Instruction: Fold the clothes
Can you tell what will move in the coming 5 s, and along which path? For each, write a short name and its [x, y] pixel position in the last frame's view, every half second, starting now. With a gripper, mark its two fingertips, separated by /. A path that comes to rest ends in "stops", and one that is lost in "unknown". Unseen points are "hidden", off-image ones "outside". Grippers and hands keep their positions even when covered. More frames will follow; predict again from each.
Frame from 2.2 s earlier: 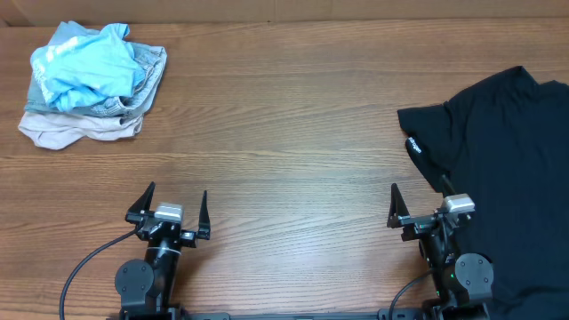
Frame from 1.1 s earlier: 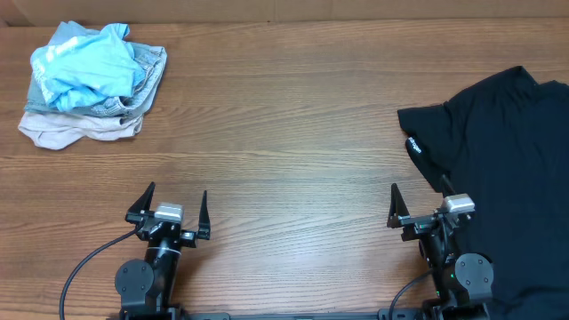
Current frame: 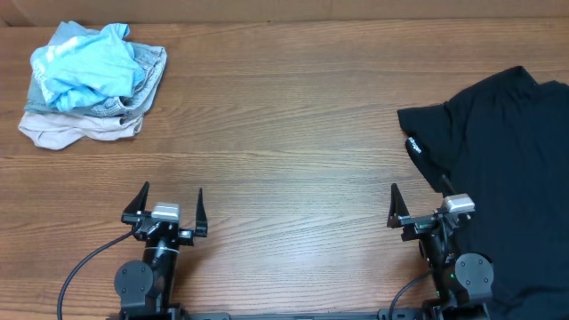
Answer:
robot's left gripper: [149, 184]/[199, 190] [154, 174]/[207, 187] [137, 163]/[196, 178] [147, 140]/[198, 146] [163, 149]/[208, 151] stops
robot's right gripper: [394, 186]/[441, 178] [391, 186]/[438, 171] [401, 171]/[448, 158] [378, 126]/[423, 128] [410, 106]/[444, 123] [402, 111]/[431, 117] [396, 122]/[414, 123] [404, 122]/[406, 123] [450, 75]/[450, 75] [409, 121]/[422, 124] [418, 136]/[431, 140]

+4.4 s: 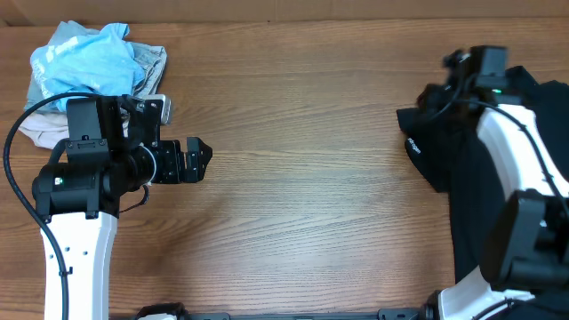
black t-shirt: [516, 188] [516, 188] [516, 188] [514, 185] [508, 170] [448, 168] [352, 174] [295, 178] [295, 178] [284, 175] [256, 169]
robot's left gripper: [165, 153]/[210, 152] [165, 153]/[210, 152] [165, 153]/[210, 152] [165, 153]/[210, 152] [163, 146]/[208, 146] [89, 110]/[142, 100] [78, 97]/[135, 92] [198, 106]/[224, 114] [248, 107]/[248, 107] [242, 112]/[242, 112] [167, 110]/[167, 110]
robot's right gripper: [415, 106]/[429, 109] [418, 139]/[430, 143] [417, 142]/[432, 146] [427, 137]/[427, 137] [469, 86]/[469, 86] [315, 83]/[315, 83] [255, 129]/[282, 111] [373, 69]/[405, 77] [398, 72]/[429, 85] [386, 98]/[414, 111] [387, 128]/[409, 138]

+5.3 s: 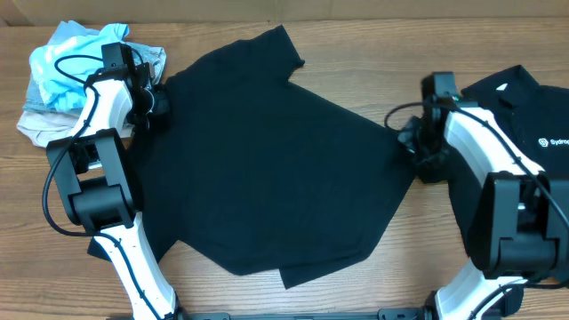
black t-shirt: [254, 169] [254, 169] [254, 169] [254, 169] [254, 169] [268, 156] [272, 153] [272, 153] [274, 151] [307, 135] [316, 132]
robot's left gripper: [164, 111]/[164, 111] [172, 95]/[172, 95] [212, 103]/[217, 103] [209, 107]/[216, 108] [208, 109]/[217, 109] [205, 110]/[220, 110] [202, 110]/[222, 111] [202, 111]/[223, 112] [202, 111]/[223, 112] [200, 111]/[225, 113] [202, 127]/[224, 128]
robot's right gripper: [407, 149]/[417, 156] [433, 156]/[433, 156] [475, 153]/[479, 159] [421, 147]/[429, 154] [396, 150]/[397, 150] [403, 101]/[403, 101] [402, 85]/[422, 99] [413, 112]/[434, 121] [424, 114]/[424, 114] [457, 30]/[487, 46] [435, 134]/[445, 141]

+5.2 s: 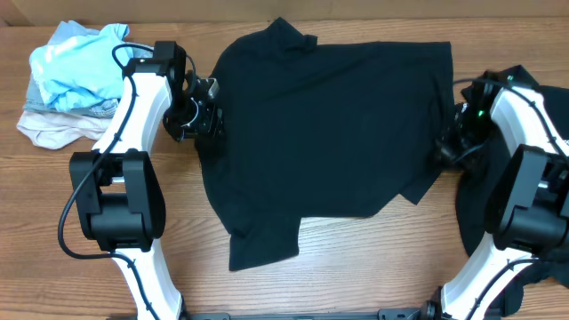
black t-shirt: [316, 132] [316, 132] [317, 132] [319, 133] [317, 135] [279, 143] [268, 146] [275, 146] [281, 146] stops
robot's left gripper: [203, 136]/[225, 136] [203, 129]/[222, 130] [209, 149]/[219, 149] [205, 148]/[223, 148] [210, 150]/[210, 150] [152, 161]/[152, 161] [168, 152]/[187, 145] [141, 138]/[177, 126] [140, 154]/[177, 142] [136, 152]/[170, 139] [144, 192]/[174, 178]
robot's right gripper: [429, 163]/[436, 168] [418, 186]/[431, 196] [441, 193]/[441, 193] [468, 188]/[489, 205] [471, 158]/[490, 178] [422, 147]/[447, 163] [405, 151]/[405, 151] [398, 154]/[398, 154] [404, 147]/[413, 155] [405, 151]/[425, 167] [419, 209]/[437, 230]

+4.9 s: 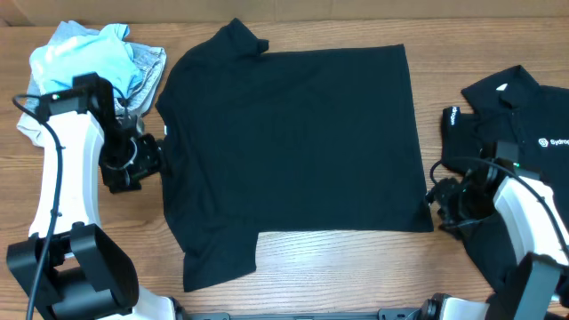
black t-shirt: [281, 146] [281, 146] [281, 146] [281, 145] [281, 137] [282, 129] [282, 121] [283, 114] [283, 109] stops
robot's left gripper: [142, 186]/[172, 172] [142, 213]/[181, 193] [152, 239]/[190, 216] [183, 259]/[216, 239] [198, 259]/[205, 255] [188, 215]/[188, 215] [184, 190]/[184, 190] [185, 154]/[185, 153] [181, 135]/[181, 135] [182, 139]/[182, 139] [165, 148]/[199, 139]
robot's right gripper: [421, 204]/[439, 225] [420, 225]/[426, 233] [424, 223]/[425, 224] [424, 222]/[425, 223] [424, 221]/[426, 223] [434, 203]/[434, 203] [434, 173]/[434, 174] [438, 150]/[438, 150] [424, 138]/[424, 138] [423, 127]/[423, 127] [408, 120]/[430, 140]

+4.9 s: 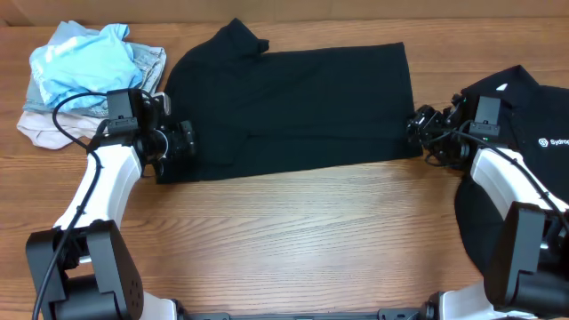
robot's left gripper: [166, 146]/[198, 137] [168, 171]/[202, 162] [164, 188]/[192, 181] [163, 191]/[183, 186] [153, 195]/[176, 187] [151, 185]/[183, 174] [158, 160]/[189, 150] stops
robot's right gripper: [405, 119]/[428, 138] [408, 147]/[431, 167] [399, 149]/[423, 167] [410, 145]/[415, 149] [411, 183]/[412, 184] [418, 172]/[427, 180] [411, 155]/[421, 161] [397, 164]/[411, 173] [405, 162]/[407, 164] [403, 140]/[404, 140] [408, 132]/[408, 132]

